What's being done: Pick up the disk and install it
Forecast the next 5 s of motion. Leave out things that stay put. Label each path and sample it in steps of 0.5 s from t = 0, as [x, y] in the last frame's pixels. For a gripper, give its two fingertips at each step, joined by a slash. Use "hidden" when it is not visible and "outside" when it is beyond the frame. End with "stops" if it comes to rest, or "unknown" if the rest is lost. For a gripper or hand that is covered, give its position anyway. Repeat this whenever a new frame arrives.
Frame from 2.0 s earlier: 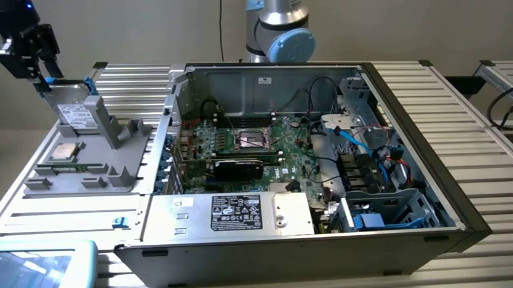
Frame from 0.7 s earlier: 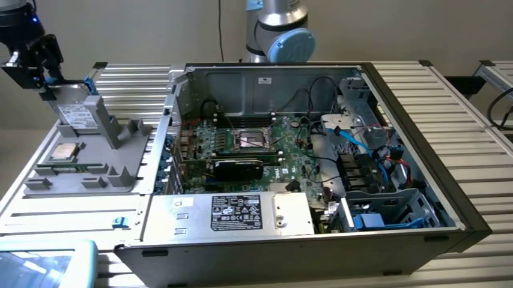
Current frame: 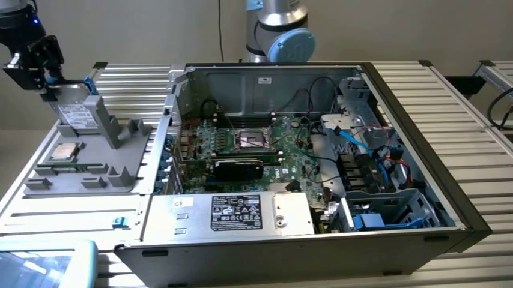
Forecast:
gripper: [65, 91]/[55, 104] [67, 93]/[57, 107] [68, 95]/[59, 108] [69, 96]/[60, 110] [69, 96]/[60, 110] [69, 97]/[60, 110] [69, 97]/[60, 111] [68, 100]/[62, 109] stops

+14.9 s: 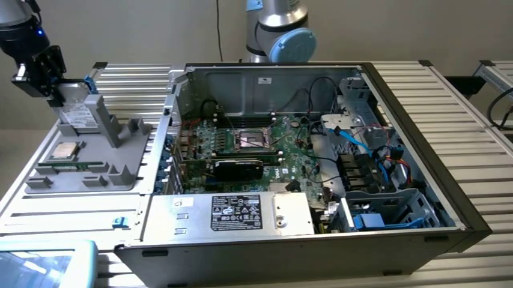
hard disk in blue caddy: [79, 107] [79, 107] [78, 106] [77, 104] [74, 99] [71, 93] [67, 86] [62, 77] [56, 67] [51, 57] [47, 48]
gripper: [67, 99]/[61, 110] [67, 101]/[62, 109] [67, 101]/[62, 108] [65, 97]/[60, 105] [62, 92]/[57, 100] [58, 86]/[52, 94] [54, 80]/[48, 87] [48, 71]/[41, 78] [41, 61]/[35, 68] [35, 50]/[27, 58] [30, 40]/[22, 47]

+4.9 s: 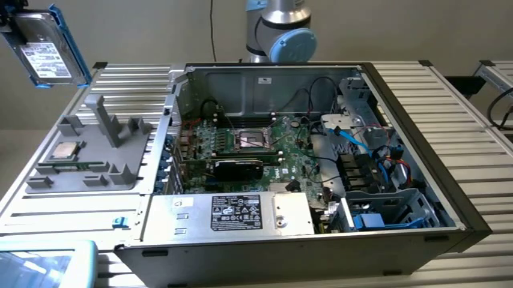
hard disk in blue caddy: [46, 50] [48, 43] [53, 37] [61, 33] [67, 30] [71, 29] [77, 28] [84, 26] [91, 25] stops
gripper: [30, 42]/[23, 49] [31, 34]/[23, 41] [36, 28]/[28, 35] [43, 24]/[35, 30] [47, 21]/[40, 28] [52, 19]/[44, 26] [58, 18]/[51, 25] [65, 16]/[59, 23] [72, 14]/[65, 21] [73, 12]/[66, 18] [71, 10]/[64, 17]

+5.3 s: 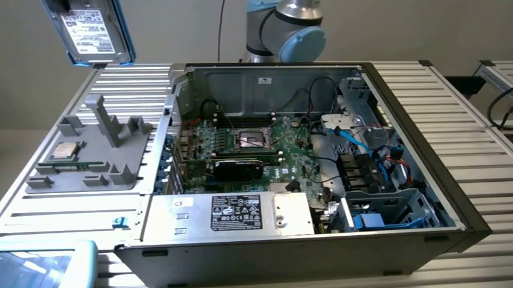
hard disk in blue caddy: [91, 22] [90, 19] [93, 17] [98, 17] [109, 17] [120, 17] [133, 17] [142, 17] [150, 17] [158, 17] [165, 18]
gripper: [70, 9]/[63, 16] [67, 6]/[60, 12] [67, 2]/[59, 9] [75, 3]/[68, 10] [86, 3]/[79, 10] [99, 2]/[93, 9] [112, 1]/[106, 8] [123, 1]/[118, 8] [133, 1]/[128, 8] [134, 1]/[129, 8] [144, 1]/[140, 8]

